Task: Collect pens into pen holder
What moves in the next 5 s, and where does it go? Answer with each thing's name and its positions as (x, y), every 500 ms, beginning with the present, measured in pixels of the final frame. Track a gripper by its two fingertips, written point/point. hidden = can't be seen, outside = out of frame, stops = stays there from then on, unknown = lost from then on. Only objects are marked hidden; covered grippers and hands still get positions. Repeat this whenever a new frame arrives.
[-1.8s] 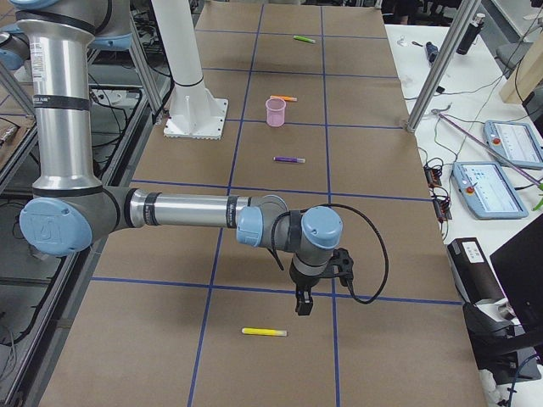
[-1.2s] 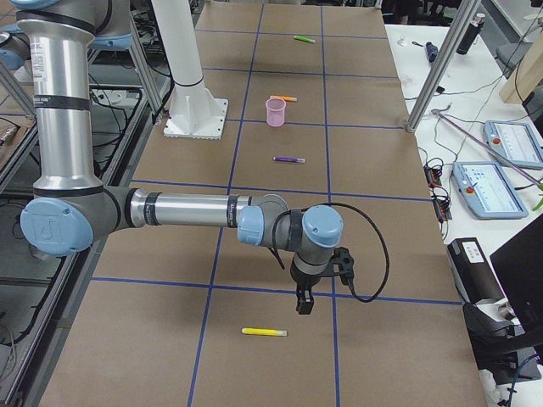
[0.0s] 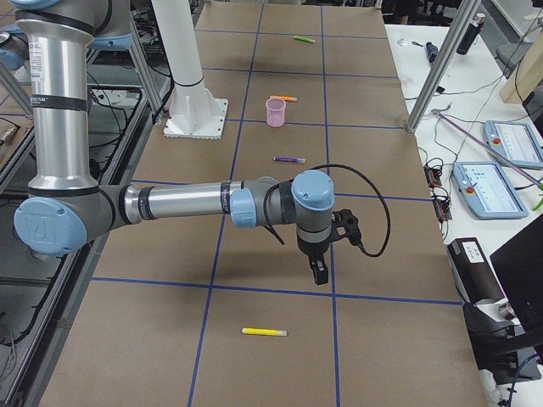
yellow pen: (265, 332) (265, 332) (265, 332) (265, 332) (265, 332) (265, 332) (265, 332) (280, 304) (310, 246) (340, 187) (328, 144)
robot's left gripper: outside outside outside outside outside outside outside outside outside outside outside/(310, 3)
robot's right gripper: (310, 251)/(319, 280) (298, 291)/(304, 321) (277, 307)/(278, 337) (270, 318)/(270, 343) (267, 324)/(267, 339) (267, 327)/(267, 339) (267, 330)/(267, 337) (277, 321)/(277, 326) (324, 269)/(326, 274) (347, 191)/(350, 194) (336, 129)/(339, 132)

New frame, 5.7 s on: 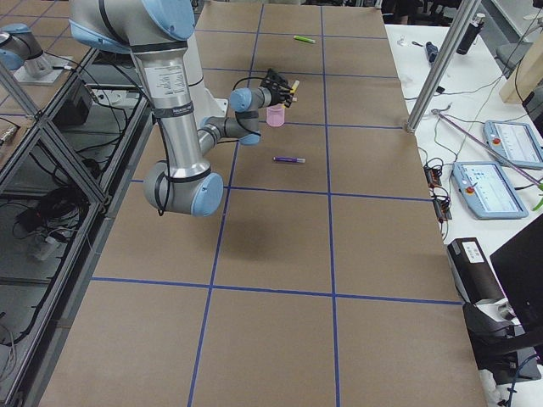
yellow pen: (292, 92) (282, 86) (277, 104) hidden hidden hidden hidden (276, 111) stops
robot's left gripper: outside/(309, 6) outside/(308, 6) (316, 0)/(308, 6) (316, 1)/(308, 7) (313, 5)/(306, 11) (309, 15)/(303, 22) (307, 30)/(301, 36) (307, 34)/(302, 40) (308, 37)/(304, 42) stops
robot's right gripper: (290, 93)/(292, 95) (281, 85)/(283, 87) (281, 86)/(286, 89) (276, 79)/(288, 91) (297, 90)/(306, 106) (324, 116)/(331, 134) (330, 130)/(340, 149) (330, 133)/(340, 152) (330, 135)/(339, 154) stops

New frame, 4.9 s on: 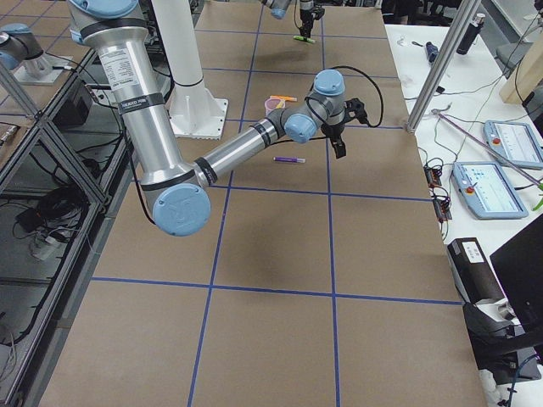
green pen: (305, 39) (305, 39) (310, 39) (314, 38) (314, 45) (308, 60) (299, 75) (281, 90) hidden hidden hidden
robot's left gripper: (307, 40)/(304, 43) (307, 41)/(304, 44) (307, 43)/(305, 44) (311, 43)/(309, 44) (323, 39)/(321, 40) (320, 53)/(318, 53) (302, 76)/(300, 76) (285, 89)/(282, 89) (282, 94)/(276, 94) (287, 90)/(270, 90) (298, 82)/(282, 84)

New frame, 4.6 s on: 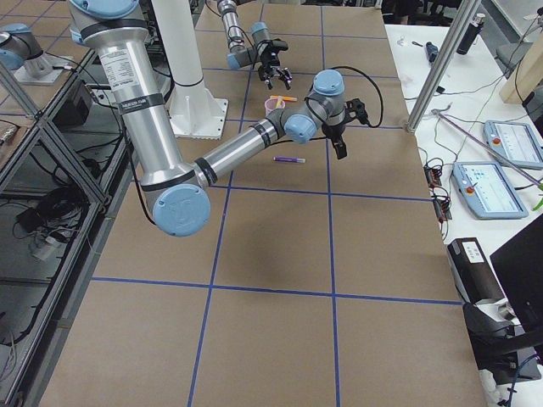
robot's left gripper: (288, 90)/(271, 90) (302, 80)/(287, 82) (312, 65)/(301, 71) (314, 50)/(306, 57) (315, 46)/(306, 53) stops
robot's right gripper: (331, 138)/(340, 157) (331, 138)/(340, 157) (329, 138)/(335, 157) (318, 140)/(320, 158) (300, 147)/(302, 162) (295, 152)/(296, 165) (296, 155)/(296, 162) (295, 156)/(296, 162) stops

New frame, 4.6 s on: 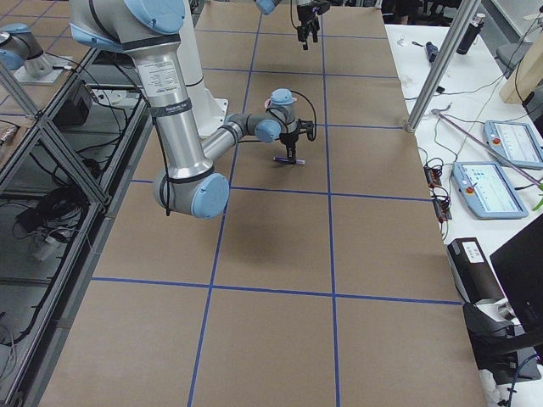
purple pen: (289, 160) (295, 146) (300, 130) (294, 104) (283, 93) (279, 102) (276, 111) hidden hidden hidden hidden
robot's left gripper: (314, 44)/(305, 51) (314, 45)/(305, 51) (314, 46)/(304, 53) (314, 48)/(305, 55) (314, 49)/(305, 56) (314, 49)/(305, 56) (314, 49)/(305, 56) (310, 54)/(301, 61) (295, 73)/(290, 82) (286, 85)/(281, 94) (285, 91)/(281, 99)
robot's right gripper: (294, 159)/(294, 164) (294, 157)/(294, 160) (304, 129)/(305, 132) (296, 94)/(297, 96) (285, 90)/(287, 92) (281, 89)/(283, 92) (277, 82)/(285, 92) (289, 86)/(298, 101) (312, 104)/(317, 121) (328, 123)/(333, 141) (333, 142)/(342, 160)

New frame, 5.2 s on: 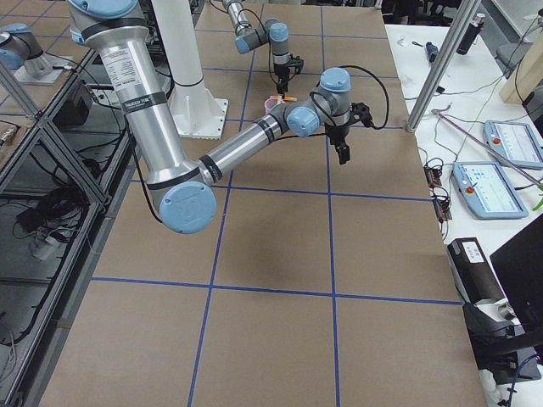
orange pen: (283, 98) (283, 98) (283, 98) (283, 98) (289, 93) (297, 86) (292, 89) (283, 94) (279, 103) (275, 112) (275, 112)
robot's left gripper: (285, 93)/(282, 100) (286, 97)/(283, 102) (286, 99)/(284, 102) (286, 99)/(284, 103) (290, 96)/(289, 98) (301, 88)/(299, 89) (295, 87)/(293, 87) (286, 95)/(283, 95) (287, 96)/(281, 96) (292, 92)/(277, 93) (310, 83)/(298, 87)
robot's right gripper: (334, 145)/(342, 163) (334, 147)/(342, 165) (334, 148)/(343, 166) (334, 148)/(343, 166) (334, 147)/(343, 165) (334, 147)/(343, 165) (335, 146)/(344, 164) (335, 146)/(344, 164) (335, 146)/(344, 164) (341, 150)/(350, 169) (344, 174)/(352, 195)

